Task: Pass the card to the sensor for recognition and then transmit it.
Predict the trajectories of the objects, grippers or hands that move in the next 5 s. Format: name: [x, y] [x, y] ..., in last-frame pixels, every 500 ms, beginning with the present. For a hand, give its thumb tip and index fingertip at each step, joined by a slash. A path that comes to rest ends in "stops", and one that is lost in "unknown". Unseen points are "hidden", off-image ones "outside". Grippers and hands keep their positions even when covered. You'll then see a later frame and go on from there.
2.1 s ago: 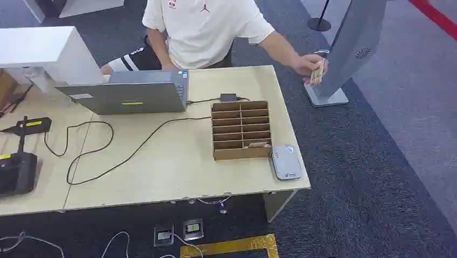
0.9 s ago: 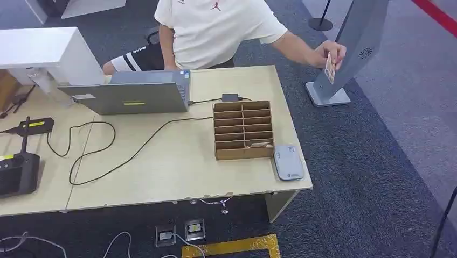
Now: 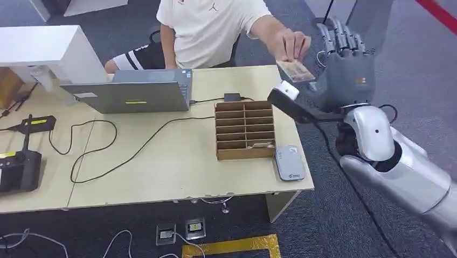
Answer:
beige printed card: [296, 70] [296, 92] [298, 90] [299, 103] [310, 125] [305, 141] [291, 152] [287, 153] [289, 152] [292, 152] [303, 108]
hand (human) on the left: [283, 60]/[290, 59] [284, 85]/[291, 86] [284, 85]/[289, 85] [262, 91]/[266, 96] [262, 97]/[270, 100] [262, 100]/[272, 106] [264, 101]/[269, 110] [274, 103]/[277, 107] [274, 105]/[278, 109] [273, 107]/[278, 110] [276, 91]/[284, 95]
right hand (robot): [308, 85]/[319, 25] [297, 100]/[303, 49] [300, 93]/[302, 73] [300, 103]/[301, 85] [311, 121]/[311, 105] [308, 137]/[309, 122] [296, 148]/[301, 136] [295, 151]/[299, 140] [298, 150]/[302, 138] [301, 150]/[305, 137] [303, 108]/[306, 91]

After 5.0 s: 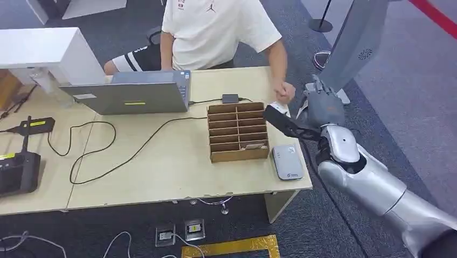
beige printed card: [303, 108] [271, 93] [272, 96] [223, 66] [204, 82] [201, 82] stops
hand (human) on the left: [276, 91]/[284, 95] [253, 88]/[271, 88] [268, 93]/[271, 99] [227, 65]/[218, 67] [211, 80]/[206, 86] [209, 80]/[205, 87] [208, 81]/[204, 88] [208, 81]/[204, 88] [204, 77]/[211, 84] stops
right hand (robot): [303, 108]/[306, 91] [269, 95]/[268, 75] [271, 98]/[271, 76] [271, 104]/[272, 61] [282, 110]/[294, 63] [271, 133]/[275, 97] [259, 151]/[256, 121] [244, 152]/[236, 121] [250, 148]/[248, 123] stops

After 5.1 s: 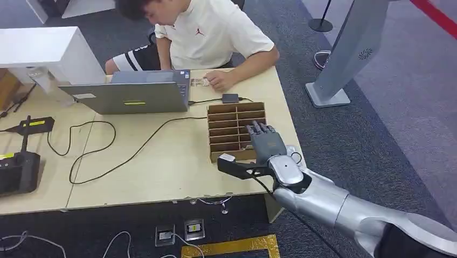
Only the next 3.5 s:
tan card: [255, 147] [255, 147] [255, 147] [254, 149] [260, 138] [266, 120] [273, 91] [265, 84]
hand (human) on the left: [204, 77]/[210, 83] [204, 77]/[210, 83] [204, 78]/[210, 84] [206, 78]/[210, 84] [205, 79]/[210, 85] [205, 77]/[210, 82] [206, 69]/[210, 74] [239, 83]/[248, 86]
right hand (robot): [251, 149]/[248, 126] [253, 149]/[252, 128] [255, 148]/[256, 135] [256, 150]/[257, 137] [261, 138]/[264, 123] [268, 120]/[271, 103] [276, 91]/[278, 73] [269, 83]/[270, 65]

